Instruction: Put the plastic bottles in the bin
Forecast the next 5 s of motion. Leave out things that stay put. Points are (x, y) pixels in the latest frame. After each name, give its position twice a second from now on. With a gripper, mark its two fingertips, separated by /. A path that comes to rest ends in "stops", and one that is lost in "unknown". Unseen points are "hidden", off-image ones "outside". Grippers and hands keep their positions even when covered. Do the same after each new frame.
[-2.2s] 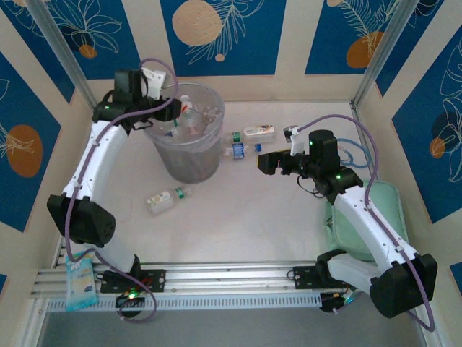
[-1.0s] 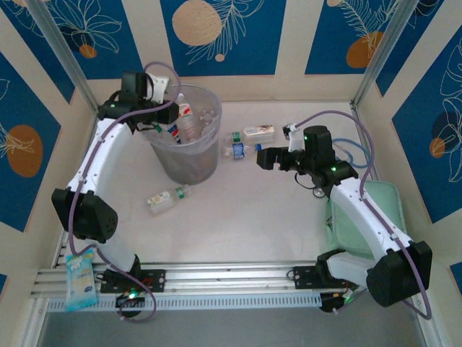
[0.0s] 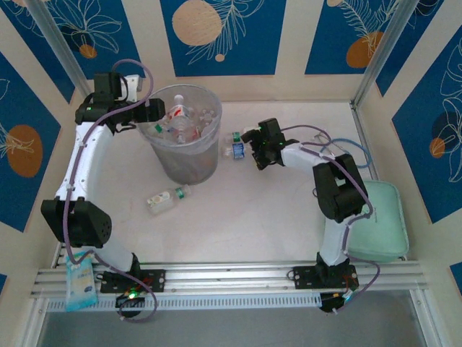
translucent grey bin: (183, 133) (191, 133) (199, 134) (220, 145) (240, 157) (242, 158) (243, 159) stops
clear bottle with blue label: (240, 151) (253, 148) (266, 145) (259, 128) (253, 110) (253, 124) (254, 138) (256, 146) (258, 153) (260, 156) (260, 157)
clear bottle with red label: (180, 120) (187, 120) (194, 119) (215, 130) (235, 141) (237, 143) (238, 146) (239, 147) stops
robot's left gripper: (138, 111)/(162, 109) (145, 117)/(163, 115) (160, 122)/(175, 123) (186, 135)/(200, 137) (200, 144)/(213, 148) (200, 145)/(213, 148) (201, 144)/(213, 148) (203, 145)/(216, 149) (203, 145)/(216, 149) (203, 140)/(217, 145) (202, 120)/(220, 129)
robot's right gripper: (245, 141)/(256, 159) (237, 145)/(244, 157) (266, 138)/(272, 147) (294, 120)/(304, 126) (251, 114)/(263, 115) (245, 126)/(256, 126) (245, 134)/(258, 136) (244, 126)/(270, 128) (254, 137)/(263, 137) (250, 125)/(269, 125) (258, 143)/(269, 144)

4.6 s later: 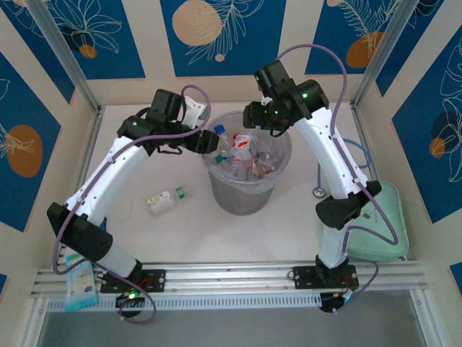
square bottle with green neck band: (167, 200) (167, 200) (167, 200) (167, 200) (166, 202) (171, 203) (170, 187) (157, 107) (196, 103) (204, 107) (214, 111)
robot's left gripper: (203, 138)/(218, 143) (201, 116)/(220, 125) (170, 120)/(194, 129) (150, 179)/(176, 181) (158, 194)/(182, 196) (159, 210)/(182, 211) (163, 201)/(175, 201) (149, 123)/(163, 126) (193, 117)/(204, 121) (200, 120)/(211, 123) (210, 125)/(221, 129)
robot's right gripper: (251, 122)/(269, 123) (258, 145)/(268, 145) (263, 121)/(274, 125) (297, 125)/(310, 135) (295, 126)/(309, 137) (294, 127)/(309, 140) (289, 127)/(304, 139) (263, 110)/(277, 117) (208, 93)/(229, 98) (207, 93)/(220, 94) (212, 91)/(220, 92)

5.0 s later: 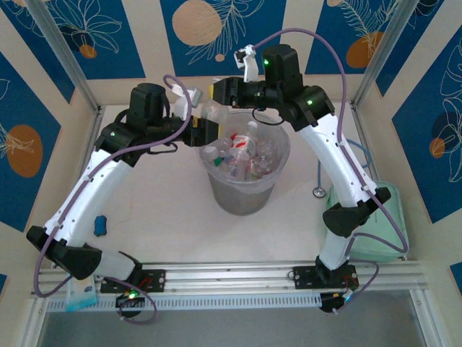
translucent grey bin: (244, 161) (244, 161) (244, 161) (244, 161) (244, 161) (244, 161) (244, 161) (243, 163) (238, 164) (230, 162) (222, 160)
clear bottle with blue label: (260, 157) (259, 160) (258, 162) (254, 165) (253, 166) (253, 166) (253, 166) (252, 168) (246, 169) (238, 167) (230, 164)
square bottle with green neck band: (214, 111) (245, 126) (269, 139) (265, 145) (264, 146) (264, 145) (263, 144) (262, 146) (258, 149) (252, 147) (246, 144)
clear bottle with red label: (242, 149) (242, 148) (242, 147) (241, 147) (241, 147) (241, 147) (241, 147) (240, 149) (236, 151) (227, 149) (219, 148)
robot's left gripper: (210, 125)/(222, 129) (194, 128)/(215, 134) (194, 143)/(213, 147) (195, 145)/(213, 149) (195, 144)/(214, 148) (195, 141)/(214, 145) (199, 129)/(215, 133) (195, 137)/(205, 139) (203, 135)/(203, 135) (172, 134)/(172, 134) (166, 138)/(166, 138)
robot's right gripper: (212, 91)/(220, 92) (267, 92)/(277, 91) (253, 122)/(262, 119) (248, 133)/(257, 130) (251, 123)/(272, 117) (257, 132)/(268, 129) (260, 115)/(278, 115) (296, 110)/(311, 119) (291, 113)/(303, 124) (273, 122)/(285, 139) (257, 128)/(266, 149)

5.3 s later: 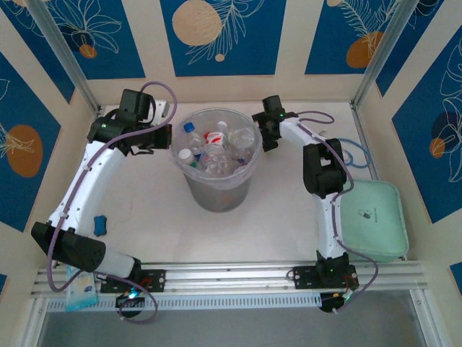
translucent grey bin: (217, 158) (220, 158) (231, 158) (245, 161) (250, 163) stops
clear bottle with blue label: (224, 162) (228, 161) (239, 162) (253, 165) (258, 168) stops
square bottle with green neck band: (242, 142) (246, 143) (258, 145) (272, 146) stops
square bottle with green neck band: hidden (278, 133) (302, 123) (302, 95) (275, 94) (248, 116) (238, 129) (234, 138) (236, 140) (242, 138) (242, 138)
clear bottle with red label: (214, 147) (219, 146) (230, 147) (244, 149) (249, 151) stops
robot's left gripper: (168, 137)/(168, 137) (173, 134)/(173, 134) (189, 132)/(189, 132) (207, 134)/(207, 134) (208, 136)/(208, 136) (207, 137)/(207, 137) (189, 118)/(197, 118) (201, 112)/(207, 112) (222, 133)/(227, 134) (241, 140)/(245, 141) (234, 137)/(241, 140)
robot's right gripper: (257, 124)/(265, 145) (268, 135)/(272, 142) (315, 106)/(321, 113) (333, 67)/(341, 71) (244, 86)/(251, 79) (230, 107)/(234, 98) (232, 126)/(236, 109) (236, 131)/(244, 106) (279, 112)/(295, 108) (281, 134)/(289, 134) (276, 136)/(291, 137)

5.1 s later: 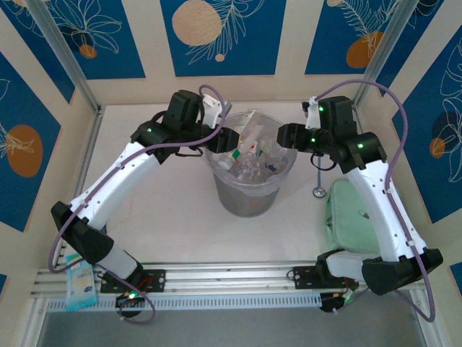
translucent grey bin: (250, 163) (243, 160) (235, 158) stops
clear bottle with blue label: (256, 168) (250, 165) (244, 162) stops
square bottle with green neck band: (274, 148) (266, 144) (258, 140) (254, 137) stops
square bottle with green neck band: (241, 138) (231, 136) (222, 133) (216, 132) stops
clear bottle with red label: (250, 153) (242, 150) (234, 147) (230, 145) stops
robot's left gripper: (230, 136)/(239, 139) (199, 120)/(211, 122) (151, 131)/(174, 128) (126, 139)/(153, 134) (114, 163)/(140, 156) (118, 164)/(143, 157) (120, 155)/(146, 151) (124, 154)/(150, 152) (125, 167)/(151, 165) (131, 166)/(157, 166) (131, 164)/(156, 163)
robot's right gripper: (281, 135)/(298, 137) (284, 149)/(301, 156) (269, 149)/(283, 156) (264, 142)/(286, 147) (303, 164)/(329, 170) (304, 164)/(329, 169) (301, 159)/(325, 162) (298, 160)/(322, 163) stops

